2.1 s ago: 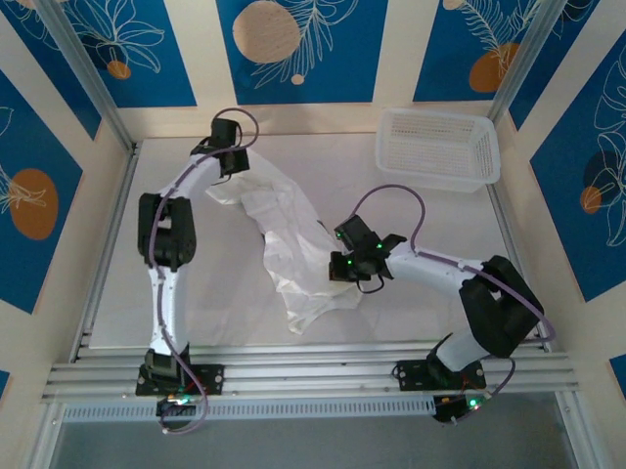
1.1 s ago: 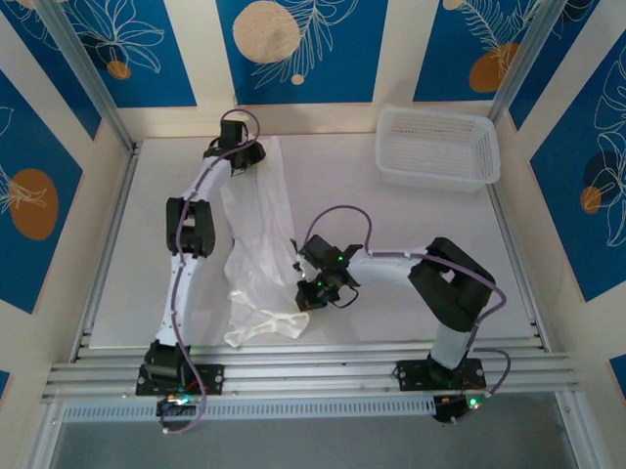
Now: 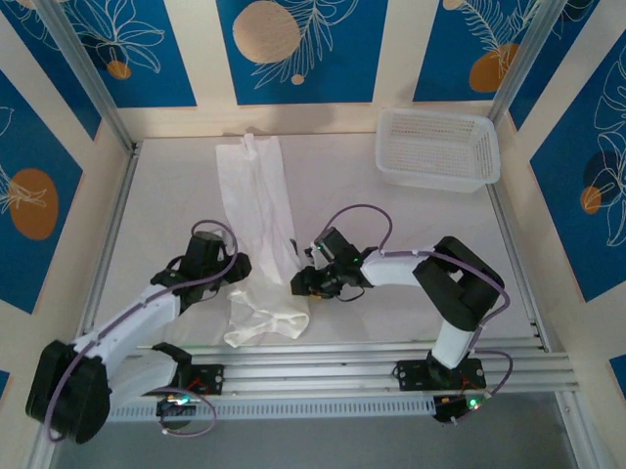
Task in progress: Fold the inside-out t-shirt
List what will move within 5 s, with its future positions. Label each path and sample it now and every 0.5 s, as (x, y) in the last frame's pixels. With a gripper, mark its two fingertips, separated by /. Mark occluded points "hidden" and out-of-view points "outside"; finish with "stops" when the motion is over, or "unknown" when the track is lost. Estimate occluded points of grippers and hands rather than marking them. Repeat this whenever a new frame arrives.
white t-shirt: (261, 244) (261, 244) (261, 244) (261, 244) (264, 252) (266, 255) (259, 225) (252, 203) (248, 201) (249, 202) (267, 220)
robot's left gripper: (232, 267)/(246, 263) (227, 292)/(243, 285) (245, 289)/(251, 285) (241, 297)/(251, 293) (245, 305)/(245, 305) (246, 317)/(247, 316) (230, 245)/(230, 245) (216, 191)/(216, 191) (196, 186)/(209, 178) (210, 243)/(222, 235) (234, 246)/(234, 246)
robot's right gripper: (293, 291)/(305, 293) (296, 291)/(296, 291) (295, 292)/(295, 292) (294, 291)/(294, 291) (307, 298)/(307, 298) (313, 306)/(313, 306) (296, 229)/(296, 229) (276, 177)/(284, 177) (294, 185)/(306, 184) (262, 227)/(274, 227) (285, 243)/(285, 243)

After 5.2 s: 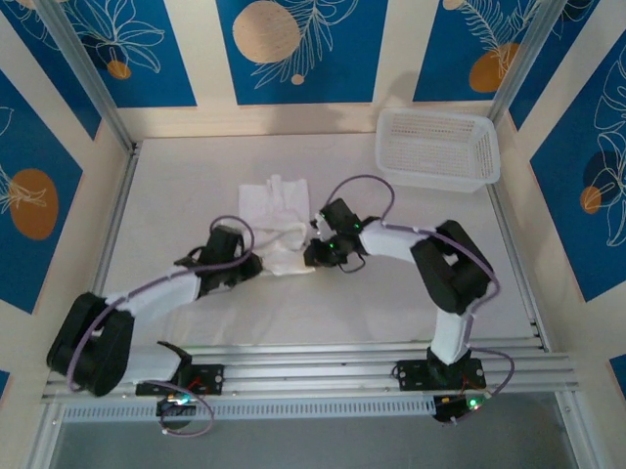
white t-shirt: (274, 228) (282, 240) (282, 240) (294, 247) (303, 251) (304, 251) (306, 251) (308, 251) (317, 249) (326, 247) (325, 248)
robot's left gripper: (254, 267)/(258, 265) (240, 269)/(256, 263) (245, 259)/(256, 254) (267, 246)/(268, 245) (261, 282)/(281, 274) (267, 280)/(284, 273) (269, 280)/(278, 277) (286, 266)/(286, 266) (298, 235)/(298, 235) (295, 191)/(308, 183) (286, 204)/(306, 199)
robot's right gripper: (306, 262)/(310, 262) (313, 256)/(326, 257) (302, 238)/(304, 238) (321, 244)/(321, 244) (332, 246)/(332, 246) (331, 245)/(331, 245) (330, 245)/(330, 245) (344, 249)/(344, 249) (362, 242)/(362, 242) (380, 204)/(387, 215) (360, 228)/(376, 238)

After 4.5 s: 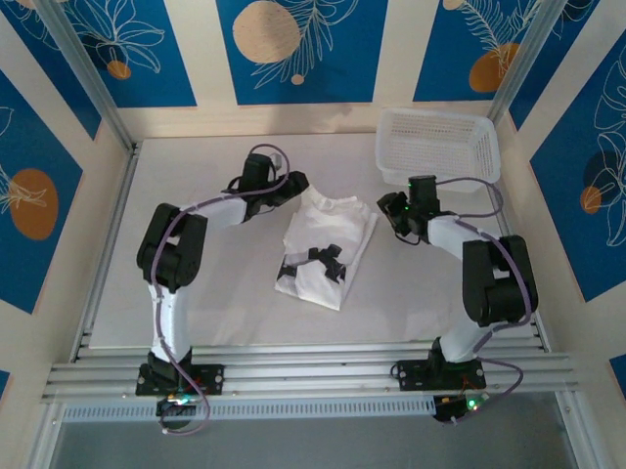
white t-shirt: (326, 247) (325, 248) (323, 250) (322, 251) (324, 251) (323, 253) (324, 249) (315, 233) (287, 233) (284, 245) (280, 258)
robot's left gripper: (294, 191)/(307, 182) (286, 204)/(306, 200) (310, 200)/(322, 198) (312, 206)/(321, 204) (312, 197)/(328, 197) (325, 203)/(333, 201) (330, 205)/(330, 204) (294, 124)/(295, 124) (278, 268)/(279, 268) (256, 252)/(257, 252) (249, 242)/(254, 242)
robot's right gripper: (380, 204)/(387, 215) (360, 227)/(376, 237) (352, 210)/(364, 216) (346, 205)/(359, 211) (358, 208)/(376, 216) (347, 211)/(360, 216) (352, 215)/(353, 216) (328, 138)/(329, 138) (320, 262)/(320, 262) (310, 248)/(310, 247) (302, 243)/(307, 241)

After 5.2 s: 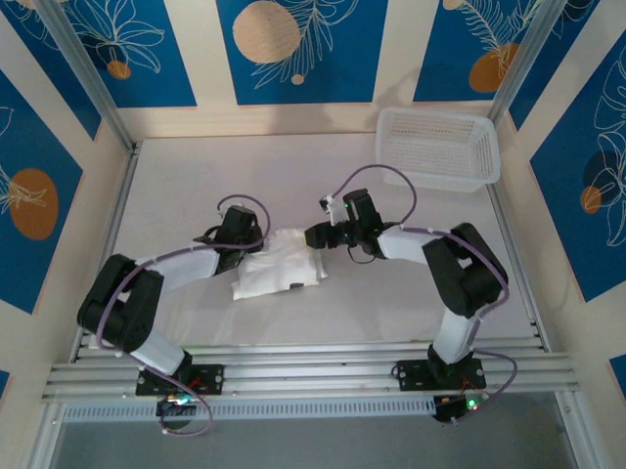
white t-shirt: (279, 263) (280, 261) (281, 260) (282, 259) (278, 255) (247, 226) (198, 196) (189, 191) (187, 182) (185, 162) (185, 156)
robot's left gripper: (238, 237)/(254, 234) (251, 250)/(270, 245) (261, 268)/(279, 265) (265, 243)/(289, 246) (296, 258)/(322, 270) (260, 227)/(279, 237) (213, 194)/(233, 201) (191, 202)/(214, 193) (187, 217)/(197, 199) (179, 184)/(186, 168) (179, 193)/(189, 172)
robot's right gripper: (305, 235)/(316, 232) (292, 262)/(303, 257) (287, 239)/(299, 236) (307, 233)/(319, 235) (382, 236)/(393, 244) (388, 238)/(399, 246) (397, 226)/(409, 234) (393, 219)/(404, 228) (395, 220)/(407, 227) stops

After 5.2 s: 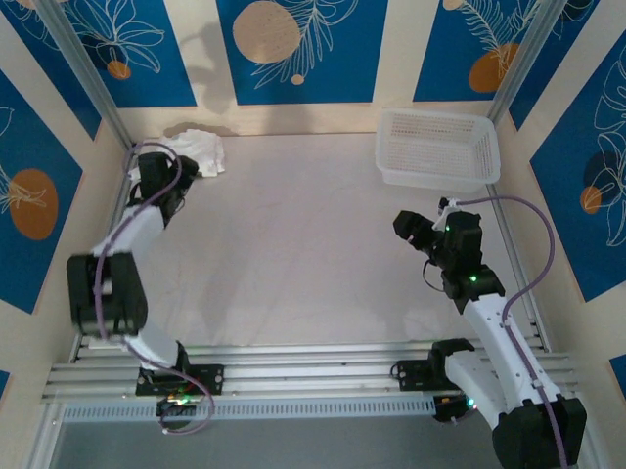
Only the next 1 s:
robot's left gripper: (180, 188)/(191, 166) (187, 225)/(222, 216) (170, 223)/(207, 221)
robot's right gripper: (401, 215)/(419, 223) (409, 234)/(435, 238) (401, 219)/(433, 220)

